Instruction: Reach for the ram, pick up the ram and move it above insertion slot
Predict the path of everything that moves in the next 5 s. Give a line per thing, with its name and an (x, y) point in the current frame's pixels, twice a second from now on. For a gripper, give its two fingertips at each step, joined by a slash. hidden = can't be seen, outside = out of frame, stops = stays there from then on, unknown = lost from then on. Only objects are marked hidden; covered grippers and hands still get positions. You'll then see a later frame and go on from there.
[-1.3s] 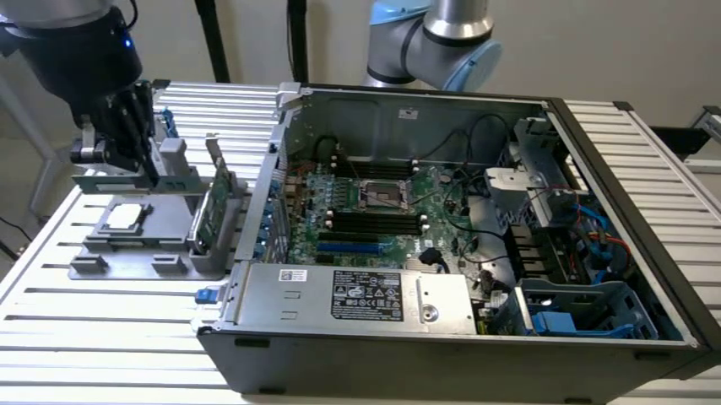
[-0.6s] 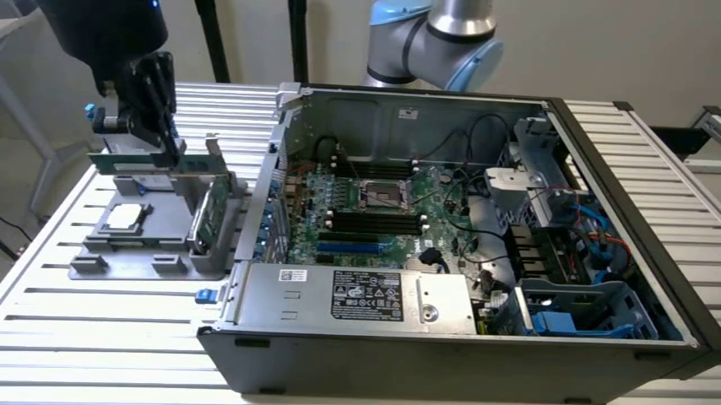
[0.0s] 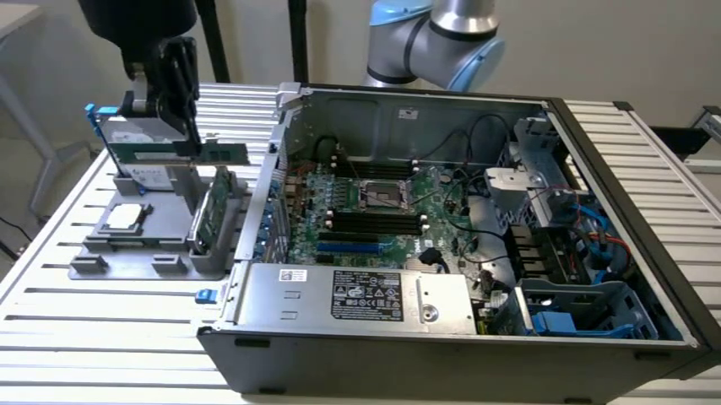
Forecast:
green RAM stick: (180, 153) (203, 151) (225, 150) (248, 150) (271, 150) (293, 150) (314, 149) (332, 148) (342, 142) (352, 137) (362, 132)
gripper: (196, 153)/(196, 155) (219, 151)/(218, 153) (242, 150)/(241, 152) (265, 150)/(264, 152) (287, 150)/(287, 152) (309, 150)/(309, 152) (330, 150)/(331, 153) (349, 148)/(349, 150) (359, 143)/(360, 145) (368, 137)/(369, 139) (376, 131)/(377, 133)

